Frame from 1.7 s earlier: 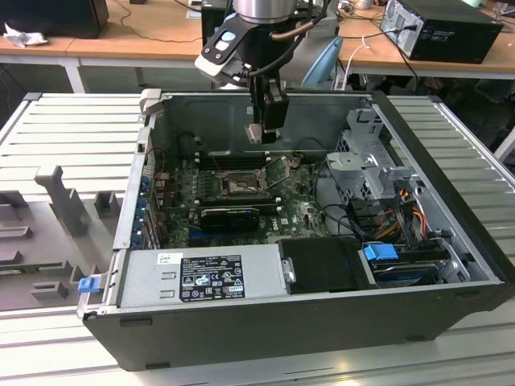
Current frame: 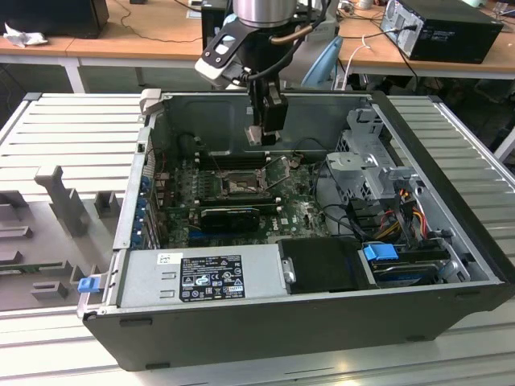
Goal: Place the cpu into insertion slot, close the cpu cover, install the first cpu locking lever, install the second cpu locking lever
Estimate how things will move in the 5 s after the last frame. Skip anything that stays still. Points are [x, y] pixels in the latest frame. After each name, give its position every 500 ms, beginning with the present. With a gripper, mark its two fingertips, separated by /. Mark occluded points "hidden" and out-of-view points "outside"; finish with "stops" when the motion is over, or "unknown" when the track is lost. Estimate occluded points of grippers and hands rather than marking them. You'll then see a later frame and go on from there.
silver square CPU: [262, 135] [262, 137] [262, 138] [262, 140] [262, 141] [262, 142] [262, 144] [261, 146] [260, 148] stops
gripper: [267, 145]/[260, 128] [266, 146]/[261, 129] [266, 148]/[261, 131] [265, 150]/[261, 133] [265, 151]/[261, 134] [265, 153]/[260, 136] [265, 154]/[261, 137] [263, 157]/[261, 140] [262, 159]/[259, 142] [261, 161]/[259, 144] [261, 164]/[258, 147]

